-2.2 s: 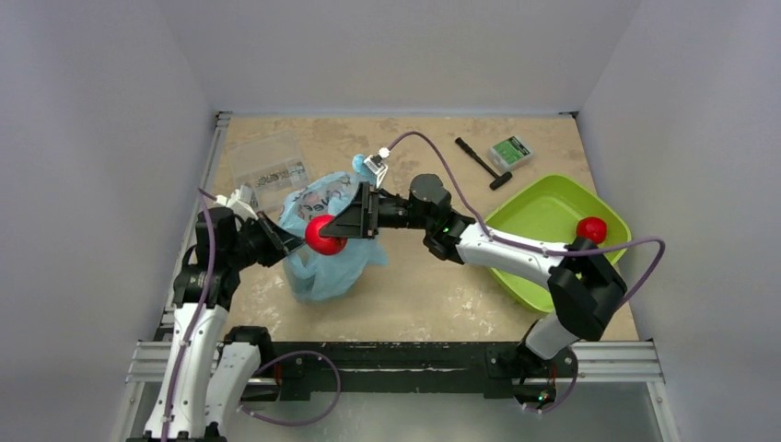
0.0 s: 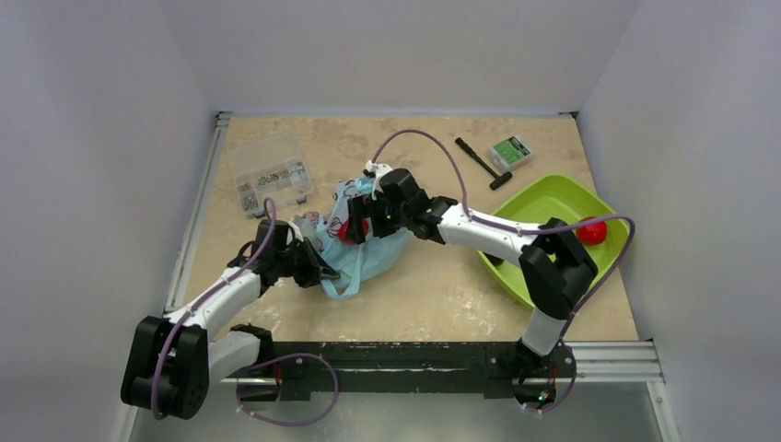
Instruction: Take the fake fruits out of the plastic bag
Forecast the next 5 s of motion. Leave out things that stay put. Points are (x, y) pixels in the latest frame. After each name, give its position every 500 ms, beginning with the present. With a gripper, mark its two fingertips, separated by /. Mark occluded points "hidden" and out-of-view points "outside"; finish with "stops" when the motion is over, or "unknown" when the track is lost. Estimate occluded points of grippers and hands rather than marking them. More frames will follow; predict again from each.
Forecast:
light blue plastic bag: (359, 239) (358, 238) (357, 236) (357, 235) (359, 234) (360, 234) (359, 231) (354, 226) (349, 221) (353, 224) (356, 227)
red fake apple: (351, 231) (346, 230) (340, 229) (346, 228) (362, 228) (379, 228) (381, 234) (358, 246) (335, 258) (415, 255) (510, 247)
robot's left gripper: (339, 275)/(339, 275) (339, 275)/(339, 275) (338, 276)/(338, 276) (338, 277)/(338, 277) (338, 277)/(338, 277) (335, 262)/(335, 262) (328, 239)/(328, 239) (315, 215)/(315, 215) (307, 216)/(307, 216) (306, 235)/(306, 235) (302, 255)/(317, 246)
robot's right gripper: (345, 235)/(372, 226) (337, 226)/(362, 208) (342, 226)/(357, 212) (333, 231)/(353, 210) (332, 224)/(349, 208) (344, 230)/(363, 215) (412, 239)/(433, 228) (308, 250)/(321, 239) (318, 269)/(321, 259) (411, 170)/(433, 170) (510, 233)/(529, 249)

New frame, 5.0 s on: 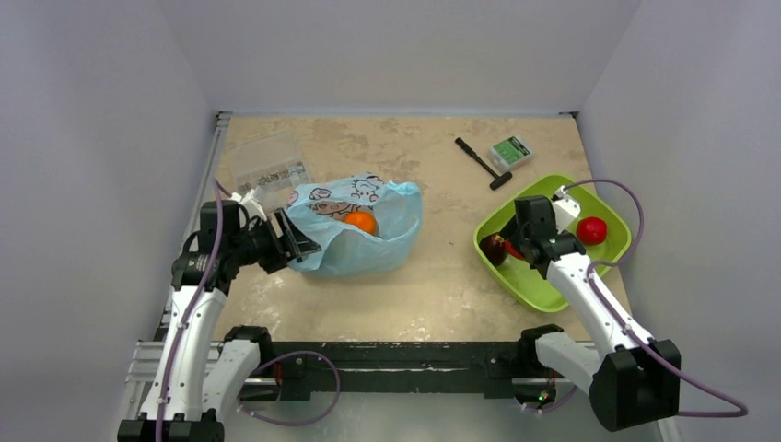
robot's left gripper: (303, 257)/(318, 248) (307, 270)/(327, 257) (302, 275)/(318, 261) (297, 259)/(297, 259) (285, 271)/(307, 263) (298, 275)/(316, 264) (273, 233)/(273, 233) (300, 249)/(300, 249) (311, 250)/(311, 250) stops
robot's right gripper: (510, 233)/(530, 249) (514, 236)/(532, 253) (506, 229)/(533, 250) (456, 185)/(488, 187) (381, 210)/(407, 183) (385, 203)/(404, 186) (409, 113)/(409, 113) (398, 126)/(415, 122) (405, 148)/(450, 133) (349, 199)/(352, 196) (353, 232)/(356, 230)

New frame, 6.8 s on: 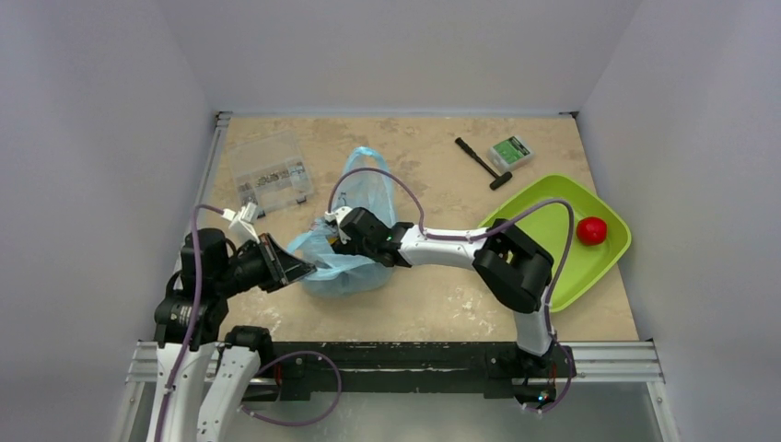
light blue plastic bag: (347, 234) (349, 231) (350, 228) (349, 229) (353, 233) (358, 239) stops
robot's left gripper: (314, 267)/(314, 267) (301, 282)/(301, 282) (298, 287)/(298, 287) (298, 287)/(298, 287) (296, 286)/(296, 286) (301, 288)/(301, 288) (302, 290)/(302, 290) (293, 289)/(311, 280) (261, 255)/(294, 247) (315, 205)/(345, 207) (338, 215)/(357, 220)
robot's right gripper: (338, 278)/(359, 261) (351, 236)/(370, 226) (329, 255)/(353, 233) (325, 259)/(345, 238) (346, 266)/(367, 245) (357, 269)/(372, 254) (340, 234)/(359, 220) (353, 199)/(375, 186) (484, 180)/(510, 186) (524, 221)/(543, 235) (518, 234)/(536, 248)

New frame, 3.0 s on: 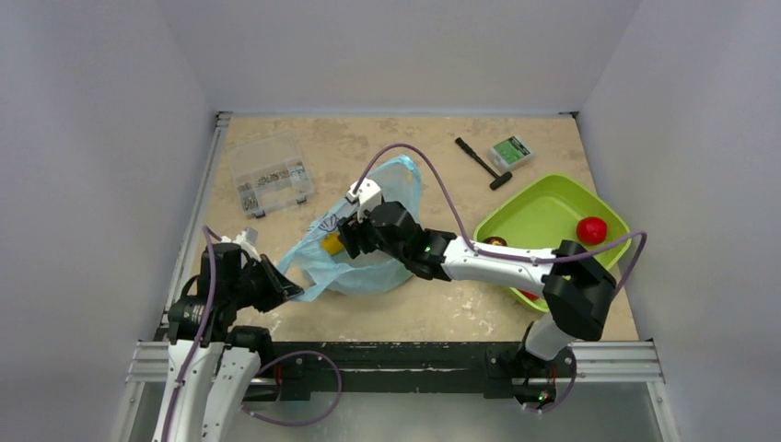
fake orange: hidden hidden hidden (383, 232) (383, 232) (383, 232) (379, 232) (379, 230) hidden (364, 226) (360, 226)
robot's left gripper: (302, 290)/(302, 290) (292, 289)/(311, 279) (261, 254)/(295, 246) (315, 205)/(345, 207) (338, 215)/(356, 220) (339, 220)/(339, 220) (326, 205)/(326, 205) stops
robot's right gripper: (340, 234)/(359, 220) (353, 198)/(375, 186) (486, 180)/(511, 187) (524, 221)/(543, 235) (518, 234)/(536, 248) (507, 228)/(535, 247) (458, 190)/(490, 190) (362, 274)/(370, 249) (346, 250)/(352, 247) (371, 249)/(380, 245) (384, 261)/(409, 249)

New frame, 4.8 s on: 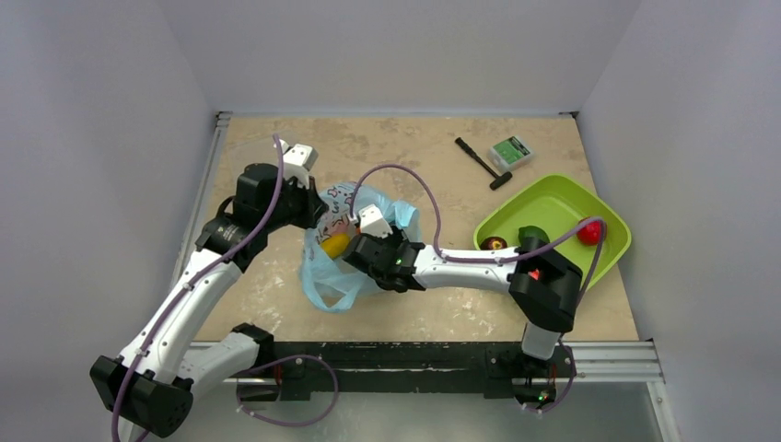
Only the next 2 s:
light blue plastic bag: (358, 244) (357, 248) (357, 253) (357, 257) (358, 260)
fake orange: (365, 226) (353, 227) (347, 228) hidden hidden
light green fake fruit: hidden (362, 238) (366, 239) (376, 239) (383, 239)
robot's left gripper: (328, 206)/(328, 206) (331, 213)/(331, 213) (320, 245)/(320, 245) (322, 255)/(322, 255) (326, 254)/(326, 254)
robot's right gripper: (380, 254)/(400, 245) (391, 256)/(406, 250) (389, 245)/(389, 245) (369, 254)/(392, 240) (353, 320)/(360, 309)

